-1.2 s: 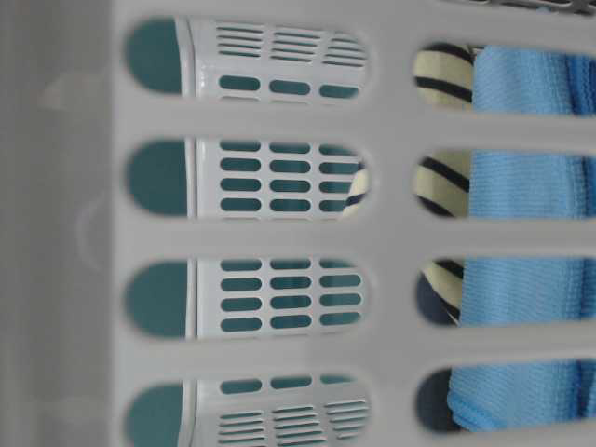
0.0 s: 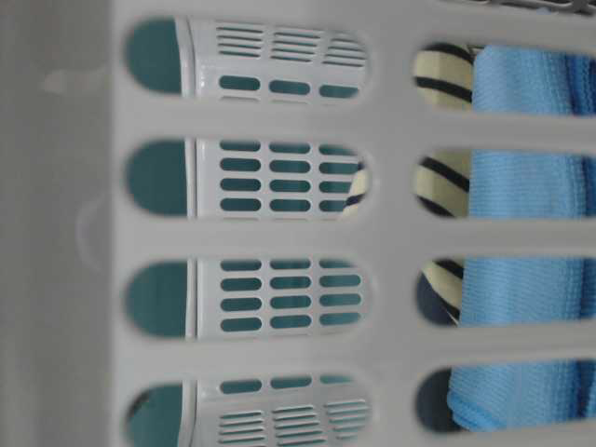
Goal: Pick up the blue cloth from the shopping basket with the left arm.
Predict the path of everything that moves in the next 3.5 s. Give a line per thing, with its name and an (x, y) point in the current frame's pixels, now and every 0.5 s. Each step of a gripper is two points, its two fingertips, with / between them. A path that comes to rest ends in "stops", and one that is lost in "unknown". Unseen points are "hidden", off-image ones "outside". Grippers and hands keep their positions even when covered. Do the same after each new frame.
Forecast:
blue cloth: (538, 238) (538, 238) (542, 238) (467, 235) (362, 231) hidden hidden hidden
robot gripper: outside (315, 245)/(324, 284) (522, 243)/(534, 270) (497, 240)/(504, 260) (383, 228)/(385, 248) outside outside outside

